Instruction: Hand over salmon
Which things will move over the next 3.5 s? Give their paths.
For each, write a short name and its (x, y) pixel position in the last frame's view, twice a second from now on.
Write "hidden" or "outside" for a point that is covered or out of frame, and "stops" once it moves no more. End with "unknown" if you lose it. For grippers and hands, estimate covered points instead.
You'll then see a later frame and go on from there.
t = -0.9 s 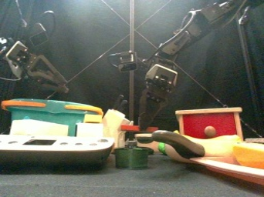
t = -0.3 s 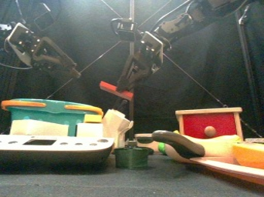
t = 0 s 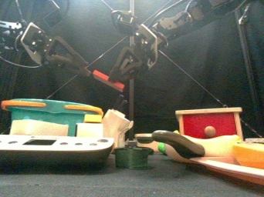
red-orange toy salmon slice: (108, 81) (113, 54) (115, 42) (114, 39) stops
robot's left gripper: (74, 61) (79, 48) (77, 24) (84, 33) (95, 34) stops
robot's right gripper: (118, 73) (124, 51) (126, 41) (125, 37) (124, 36) (123, 37) stops

